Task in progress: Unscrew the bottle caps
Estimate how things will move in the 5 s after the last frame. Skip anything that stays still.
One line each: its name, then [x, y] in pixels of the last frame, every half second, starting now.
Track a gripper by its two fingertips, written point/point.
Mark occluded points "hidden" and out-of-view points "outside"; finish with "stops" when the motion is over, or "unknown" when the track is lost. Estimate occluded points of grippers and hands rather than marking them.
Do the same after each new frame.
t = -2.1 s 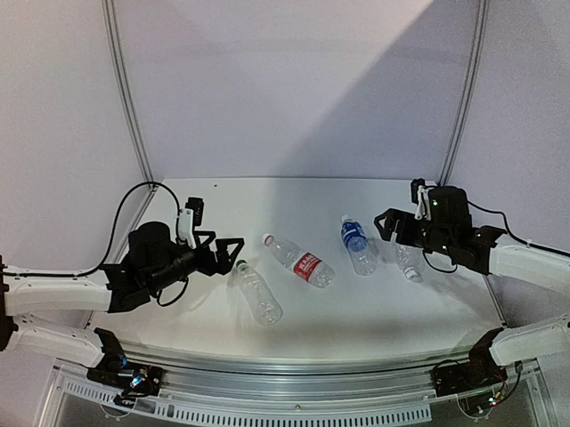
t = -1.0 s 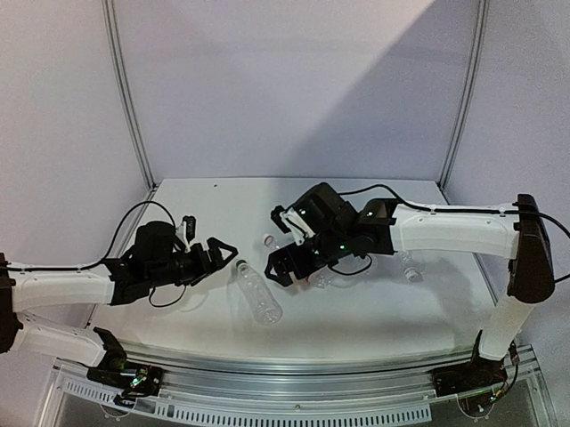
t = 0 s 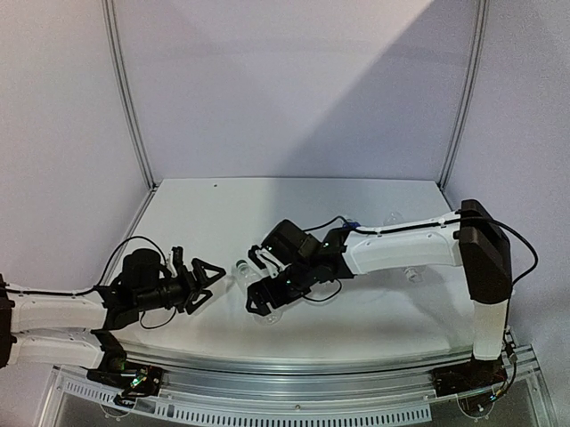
clear unlabeled plastic bottle: [258, 294] [259, 290] [256, 271] [251, 257] [245, 256] [242, 250] [239, 243] [247, 258] [254, 274] [260, 288] [259, 286]
green bottle cap: [241, 264] [244, 261] [242, 237] [237, 218] [229, 215] [225, 206] [227, 194] [256, 222] [285, 249] [300, 266] [298, 264]
robot's left gripper: [211, 293]/[224, 272] [208, 288]/[220, 267] [205, 273]/[214, 254] [221, 272]/[235, 258] [238, 267]/[251, 256] [254, 264]/[264, 257] [239, 243]/[255, 244] [226, 257]/[245, 271] [239, 270]/[251, 287] [249, 269]/[261, 286] [249, 267]/[261, 283]
robot's right gripper: [249, 308]/[276, 296] [255, 317]/[275, 307] [264, 310]/[281, 302] [251, 292]/[268, 283] [246, 297]/[263, 284] [245, 293]/[263, 278] [254, 306]/[281, 278] [298, 245]/[328, 227] [302, 254]/[325, 248] [295, 261]/[313, 264] [295, 265]/[310, 269]

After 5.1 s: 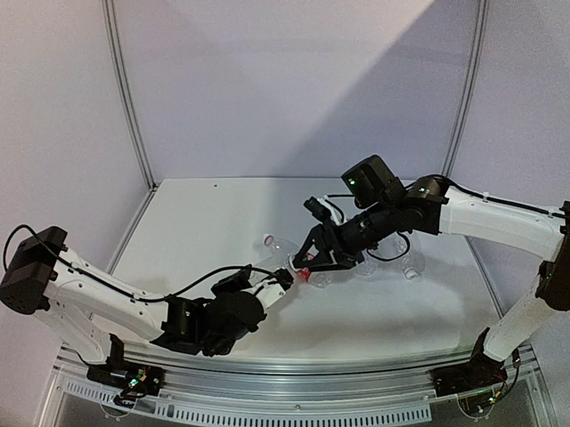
clear unlabeled plastic bottle: [258, 286] [258, 286] [259, 286] [262, 290] stops
green bottle cap: [297, 263] [298, 263] [299, 263] [304, 269] [312, 278] [311, 274] [308, 270] stops
robot's left gripper: [249, 267]/[261, 283] [250, 268]/[261, 284] [250, 269]/[261, 284] [259, 277]/[269, 292] [263, 284]/[272, 299] [261, 283]/[270, 297] [257, 278]/[266, 291] stops
robot's right gripper: [295, 265]/[309, 268] [295, 264]/[308, 267] [297, 263]/[305, 265] [308, 274]/[311, 263] [323, 296]/[310, 260] [315, 225]/[326, 203] [318, 257]/[330, 266] [313, 253]/[324, 265] [306, 258]/[317, 267] [307, 262]/[318, 270] [305, 264]/[313, 269]

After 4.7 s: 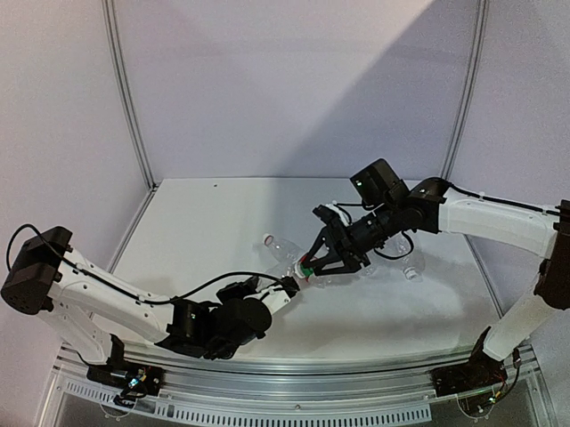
robot's left gripper: [256, 277]/[264, 289] [256, 278]/[264, 289] [256, 277]/[263, 288] [256, 278]/[263, 289] [258, 279]/[265, 289] [258, 290]/[263, 300] [260, 286]/[266, 296] [259, 281]/[265, 290] [255, 279]/[261, 288] stops
robot's right gripper: [304, 266]/[315, 273] [304, 264]/[312, 269] [303, 267]/[312, 272] [302, 269]/[310, 273] [303, 269]/[307, 262] [298, 296]/[289, 278] [310, 304]/[298, 271] [308, 252]/[314, 211] [317, 236]/[334, 231] [308, 249]/[324, 255] [298, 251]/[310, 259]

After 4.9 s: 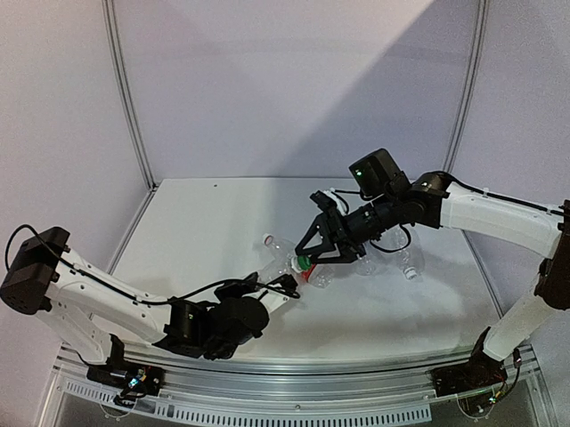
clear unlabeled plastic bottle: [262, 286] [262, 286] [262, 286] [260, 286] [259, 292] [254, 287] [232, 265] [192, 235] [178, 233] [181, 235] [186, 238]
green bottle cap: [303, 262] [303, 262] [303, 263] [300, 262] [302, 270] [307, 262] [301, 246] [284, 253] [287, 301] [291, 317] [292, 319]
robot's left gripper: [255, 275]/[261, 283] [255, 274]/[261, 283] [255, 275]/[260, 283] [255, 276]/[261, 284] [254, 287]/[259, 296] [259, 285]/[265, 294] [238, 259]/[246, 266] [191, 237]/[202, 241] [181, 236]/[191, 239] [183, 237]/[194, 241] [186, 239]/[196, 243]
robot's right gripper: [298, 252]/[311, 260] [298, 254]/[310, 262] [301, 257]/[308, 262] [297, 258]/[303, 254] [303, 283]/[300, 269] [314, 276]/[310, 260] [307, 238]/[309, 222] [278, 260]/[283, 251] [284, 298]/[290, 291] [289, 321]/[294, 313] [285, 325]/[297, 310]

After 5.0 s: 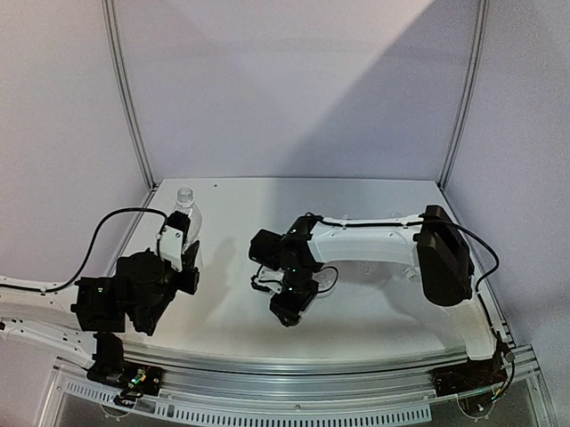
clear unlabeled plastic bottle: [186, 238] [218, 252] [233, 260] [238, 264] [247, 269] [255, 276] [260, 280] [260, 280] [260, 279] [256, 279] [230, 245]
robot's left gripper: [187, 240]/[198, 244] [220, 251]/[229, 257] [237, 262]/[244, 269] [239, 266]/[247, 272] [247, 272]/[254, 279] [256, 281]/[262, 289] [261, 286]/[266, 295] [261, 287]/[267, 295] [262, 285]/[268, 293] [251, 271]/[271, 297] [188, 232]/[223, 250]
robot's right gripper: [286, 324]/[297, 308] [312, 216]/[336, 213] [304, 219]/[317, 205] [295, 227]/[301, 225] [279, 243]/[290, 228] [273, 247]/[281, 235] [265, 253]/[270, 246] [264, 254]/[269, 246] [263, 250]/[267, 243] [263, 249]/[266, 242] [231, 211]/[236, 207]

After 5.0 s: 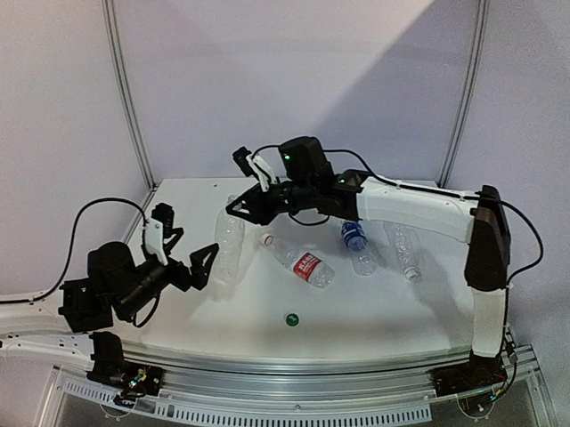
clear unlabeled plastic bottle: [228, 242] [236, 242] [239, 241] stops
plastic bottle with red label: [300, 262] [300, 262] [300, 262] [300, 262] [300, 262] [300, 262] [300, 262] [300, 262] [300, 262] [303, 263] [330, 242]
robot's left gripper: [183, 232]/[218, 247] [151, 232]/[186, 235] [150, 232]/[185, 235] [150, 232]/[185, 235] [152, 233]/[188, 237] [153, 233]/[189, 238] stops
robot's right gripper: [229, 210]/[235, 205] [229, 214]/[237, 209] [232, 212]/[240, 207] [226, 223]/[241, 213] [226, 230]/[244, 217] [227, 232]/[248, 216] [239, 243]/[263, 224] [281, 260]/[304, 240] [300, 279]/[319, 260] [305, 279]/[319, 267] [327, 254]/[343, 243]

